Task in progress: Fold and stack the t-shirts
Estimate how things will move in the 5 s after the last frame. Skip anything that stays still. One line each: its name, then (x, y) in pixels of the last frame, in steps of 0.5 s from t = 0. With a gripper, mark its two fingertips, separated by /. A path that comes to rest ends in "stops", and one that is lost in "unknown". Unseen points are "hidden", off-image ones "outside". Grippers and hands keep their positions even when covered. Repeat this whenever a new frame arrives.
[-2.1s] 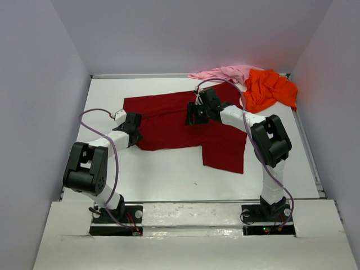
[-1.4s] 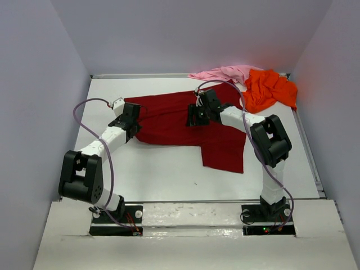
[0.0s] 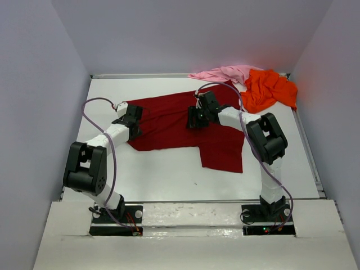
robot's left gripper: (129, 136)/(133, 134) (123, 140)/(127, 137) (126, 141)/(126, 141) (128, 132)/(128, 132) (139, 121)/(140, 120) (134, 118)/(139, 116) (134, 127)/(140, 123) (135, 127)/(141, 122) (133, 132)/(139, 127) (132, 133)/(137, 129) (130, 131)/(136, 126)

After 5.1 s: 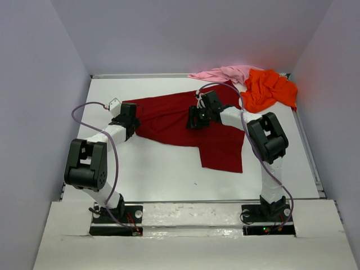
robot's left gripper: (128, 128)/(135, 123) (128, 128)/(134, 123) (126, 128)/(132, 123) (126, 128)/(132, 123) (130, 127)/(136, 123) (130, 125)/(137, 121) (131, 122)/(137, 118) (132, 123)/(138, 119) (135, 124)/(142, 120) (133, 124)/(140, 120) (132, 124)/(138, 121)

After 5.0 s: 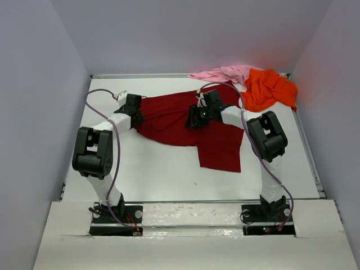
robot's left gripper: (132, 124)/(138, 120) (132, 127)/(137, 124) (133, 126)/(135, 124) (133, 122)/(134, 121) (134, 123)/(134, 123) (130, 106)/(130, 106) (134, 111)/(134, 111) (132, 109)/(132, 109) (129, 108)/(129, 108) stops
robot's right gripper: (186, 127)/(193, 126) (186, 127)/(193, 126) (185, 127)/(193, 126) (185, 127)/(193, 127) (186, 126)/(193, 126) (188, 127)/(196, 127) (214, 137)/(223, 138) (233, 156)/(241, 160) (235, 166)/(243, 171) (234, 167)/(239, 170) (235, 168)/(235, 168)

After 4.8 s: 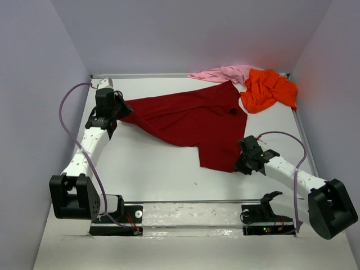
dark red t-shirt: (195, 122) (195, 121) (193, 119) (191, 116) (189, 113) stops
robot's left gripper: (129, 107)/(129, 107) (128, 116)/(128, 116) (120, 122)/(120, 122) (121, 123)/(121, 123) (121, 109)/(121, 109) (126, 107)/(126, 107) (126, 108)/(128, 106) (126, 83)/(135, 78) (130, 93)/(140, 89) stops
robot's right gripper: (235, 168)/(236, 169) (238, 159)/(238, 159) (244, 139)/(244, 139) (237, 121)/(237, 121) (243, 100)/(243, 100) (238, 102)/(238, 102) (227, 100)/(234, 102) (222, 100)/(232, 102) (214, 118)/(223, 119) (218, 120)/(218, 120) (214, 103)/(214, 103)

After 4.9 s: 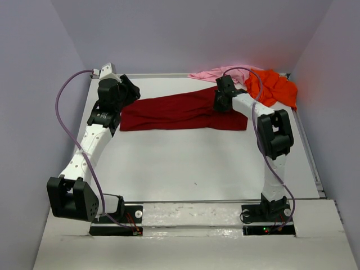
dark red t-shirt: (190, 111) (189, 110) (189, 111) (189, 111) (190, 111) (190, 114) (191, 120) (190, 125) (190, 126) (190, 126) (189, 122)
robot's left gripper: (129, 93)/(138, 88) (128, 92)/(138, 88) (129, 92)/(138, 88) (132, 99)/(141, 95) (145, 119)/(151, 115) (142, 116)/(149, 111) (137, 116)/(144, 111) (130, 128)/(137, 123) (124, 134)/(131, 128) (117, 107)/(125, 102) (122, 108)/(131, 105)
robot's right gripper: (216, 109)/(216, 109) (208, 96)/(208, 96) (204, 101)/(211, 101) (208, 103)/(216, 103) (208, 116)/(216, 116) (210, 122)/(217, 122) (217, 133)/(225, 134) (222, 138)/(230, 139) (225, 136)/(233, 137) (222, 125)/(229, 126) (221, 124)/(228, 125)

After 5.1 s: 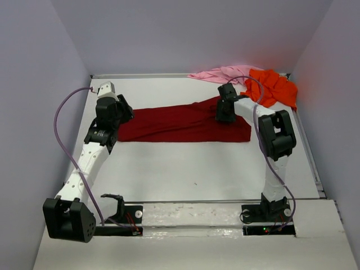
dark red t-shirt: (188, 121) (179, 110) (171, 109) (171, 109) (171, 110) (175, 115) (185, 128) (190, 136) stops
robot's left gripper: (123, 111)/(131, 108) (126, 112)/(135, 109) (128, 112)/(137, 110) (120, 111)/(130, 108) (117, 110)/(127, 107) stops
robot's right gripper: (219, 120)/(227, 121) (204, 99)/(212, 99) (193, 97)/(200, 97) (163, 89)/(170, 87) (140, 127)/(145, 125) (153, 136)/(158, 134) (181, 155)/(188, 154) (188, 149)/(196, 147) (184, 104)/(193, 104) (203, 104)/(212, 105) (198, 104)/(206, 105)

